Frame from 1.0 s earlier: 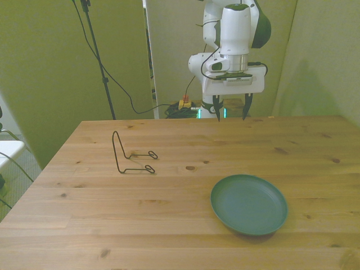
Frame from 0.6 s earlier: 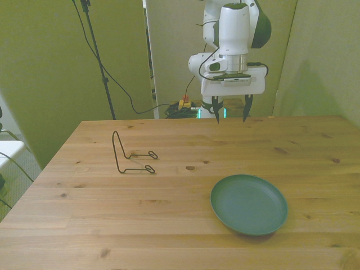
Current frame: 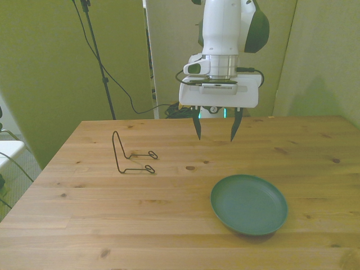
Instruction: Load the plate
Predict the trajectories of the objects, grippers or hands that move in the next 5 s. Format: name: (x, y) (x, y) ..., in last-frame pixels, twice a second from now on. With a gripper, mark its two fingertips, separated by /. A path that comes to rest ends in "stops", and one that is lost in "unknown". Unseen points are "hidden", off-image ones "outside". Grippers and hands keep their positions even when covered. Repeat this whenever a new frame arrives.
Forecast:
green round plate: (249, 205) (249, 205) (249, 205) (249, 205) (249, 205) (249, 205) (249, 205) (250, 205) (252, 206) (255, 207) (251, 194)
robot gripper: (200, 141)/(231, 142) (195, 147)/(227, 150) (190, 179)/(221, 182) (191, 188)/(221, 190) (194, 195)/(224, 196) (201, 199)/(232, 198) (206, 201)/(237, 198) (209, 201)/(234, 200) (213, 200)/(227, 201) (216, 200)/(222, 201) (212, 186)/(215, 186)

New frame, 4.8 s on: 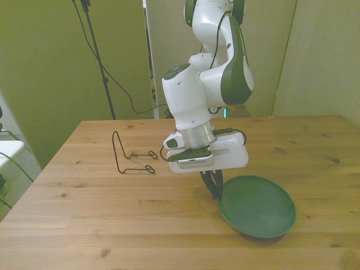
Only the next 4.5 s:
green round plate: (256, 207) (242, 175) (228, 143) (196, 129) (162, 121) (139, 119) (122, 120) (124, 132) (127, 138) (127, 141)
robot gripper: (217, 200)/(220, 200) (205, 165)/(208, 165) (194, 131)/(197, 130) (166, 113)/(169, 112) (137, 101)/(140, 100) (117, 97)/(120, 95) (100, 99)/(104, 97) (102, 112)/(105, 110) (106, 119)/(108, 117) (104, 119)/(111, 122)

